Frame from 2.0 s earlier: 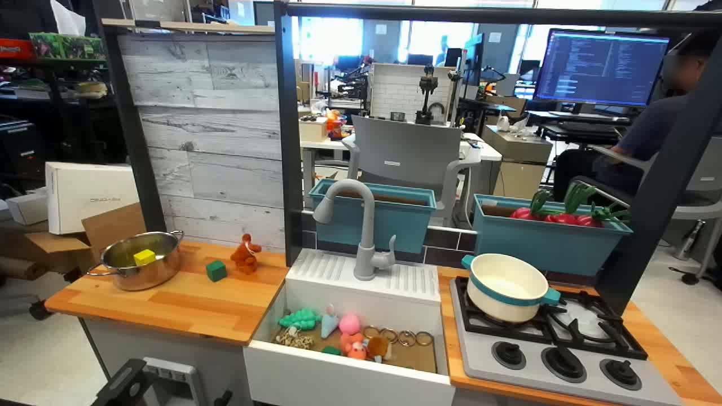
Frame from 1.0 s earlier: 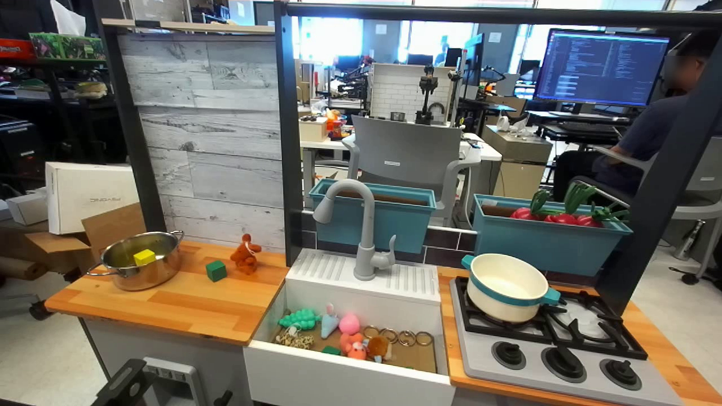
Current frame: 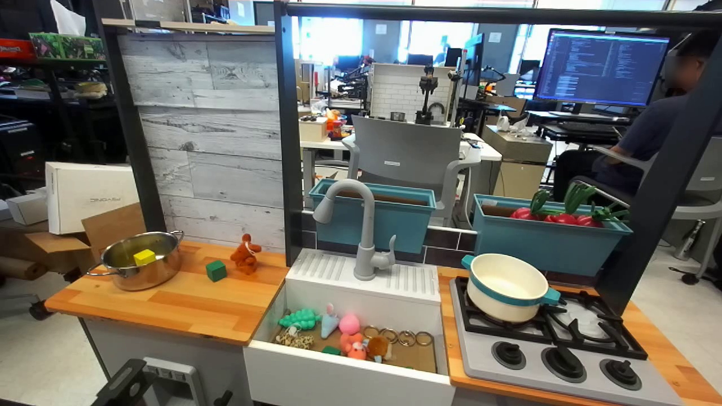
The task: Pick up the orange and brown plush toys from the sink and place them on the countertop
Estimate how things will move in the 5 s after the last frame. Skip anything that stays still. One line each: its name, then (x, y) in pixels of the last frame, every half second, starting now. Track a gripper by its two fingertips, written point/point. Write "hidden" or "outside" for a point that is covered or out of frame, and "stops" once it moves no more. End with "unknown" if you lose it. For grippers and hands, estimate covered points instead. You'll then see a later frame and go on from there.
gripper: outside outside (94, 23)/(19, 46) (239, 109)/(176, 134) (312, 134)/(255, 160) (332, 172)/(272, 195) (335, 184)/(285, 205) (339, 220)/(300, 239) (319, 252)/(277, 263) (321, 281)/(279, 289) (300, 319)/(254, 325)

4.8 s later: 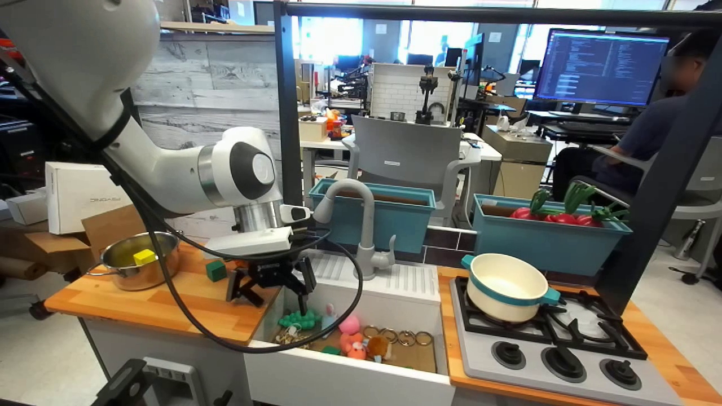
gripper: (304, 313)/(260, 320) (306, 318)/(260, 324) (344, 328)/(299, 334) (373, 356)/(326, 358) (357, 366)/(310, 370) (335, 370)/(310, 373) (322, 343)/(322, 343) (322, 303)/(319, 303) (343, 322)/(317, 328) (340, 351)/(294, 357) (365, 333)/(321, 339)

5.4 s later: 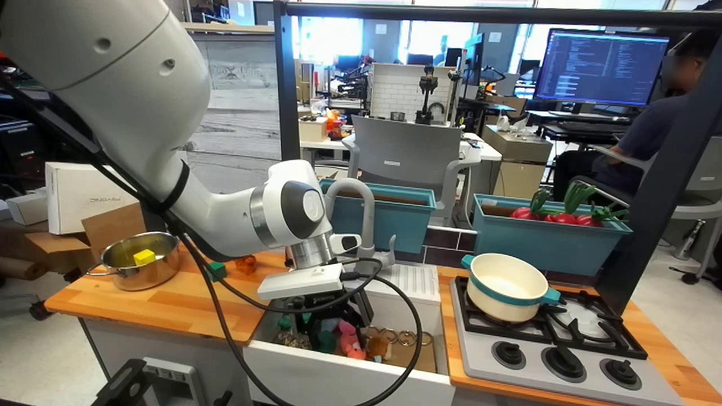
green cube: (325, 342) (325, 342) (323, 344) (320, 342) (317, 341) (315, 339) stops
brown and white plush toy: (378, 348) (378, 348) (378, 348) (378, 348) (378, 348) (378, 348) (378, 348) (379, 348) (381, 348) (388, 349) (395, 351)
gripper: (363, 345)/(320, 351) (362, 344)/(320, 350) (359, 356)/(339, 359) (358, 347)/(357, 347) (359, 336)/(346, 336) (365, 339)/(329, 342) (361, 357)/(318, 360) (382, 337)/(343, 337) (370, 338)/(335, 336) (361, 346)/(345, 345) (351, 339)/(351, 339)

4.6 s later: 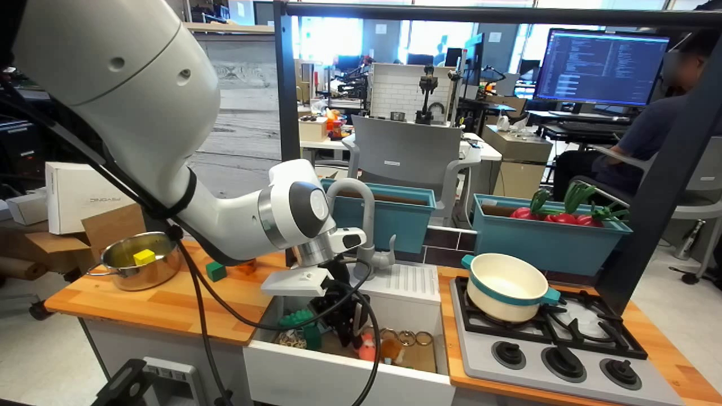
pinkish-orange plush toy: (365, 347) (367, 346) (367, 346) (358, 347) (350, 348) (355, 347) (361, 346) stops
gripper: (359, 345)/(348, 344) (350, 335)/(349, 335) (365, 327)/(354, 327) (401, 335)/(371, 335) (379, 368)/(341, 366) (365, 364)/(326, 358) (375, 343)/(340, 341) (376, 342)/(346, 340) (374, 349)/(357, 348) (360, 343)/(359, 343) (342, 332)/(324, 333)

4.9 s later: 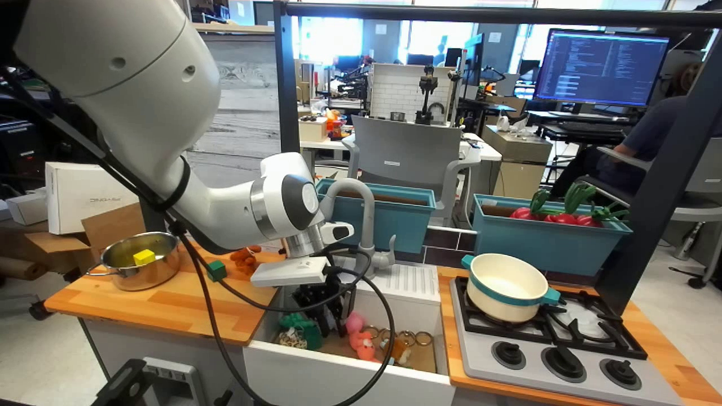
spotted leopard plush toy: (292, 339) (292, 339) (292, 339) (293, 340) (296, 341) (299, 338) (301, 335) hidden hidden hidden (244, 300)
gripper: (344, 334)/(329, 335) (336, 331)/(295, 334) (327, 350)/(279, 357) (335, 355)/(289, 364) (324, 369)/(302, 373) (312, 355)/(309, 355) (305, 345)/(303, 345) (283, 321)/(280, 322) (231, 290)/(229, 290) (228, 292)/(225, 292) (253, 285)/(223, 291)

